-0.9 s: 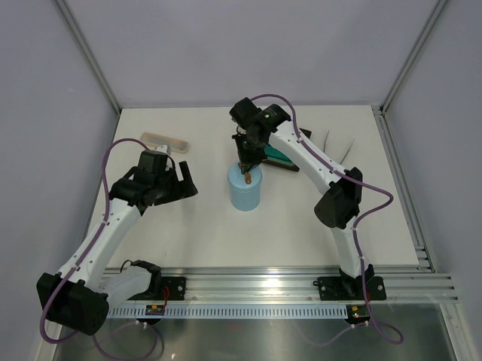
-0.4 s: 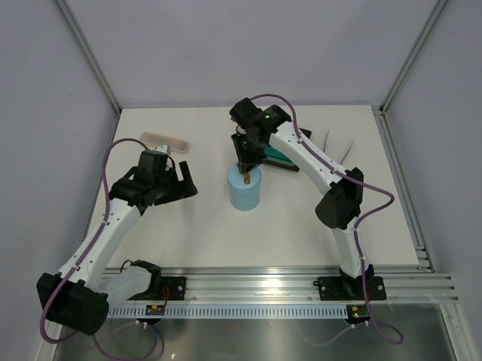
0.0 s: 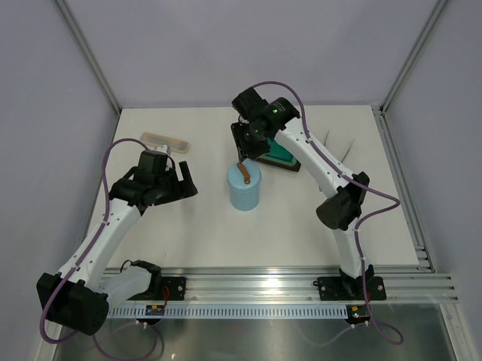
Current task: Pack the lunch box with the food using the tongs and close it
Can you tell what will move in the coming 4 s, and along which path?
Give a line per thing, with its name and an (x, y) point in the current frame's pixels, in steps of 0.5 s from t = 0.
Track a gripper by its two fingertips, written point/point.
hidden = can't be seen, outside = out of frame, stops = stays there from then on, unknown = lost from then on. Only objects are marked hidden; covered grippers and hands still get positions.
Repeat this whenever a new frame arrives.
right gripper: (240, 161)/(252, 158) (237, 167)/(251, 164) (235, 170)/(251, 166) (235, 171)/(251, 166) (236, 163)/(252, 158) (238, 179)/(254, 175) (233, 176)/(251, 171) (242, 166)/(260, 162) (248, 161)/(266, 157)

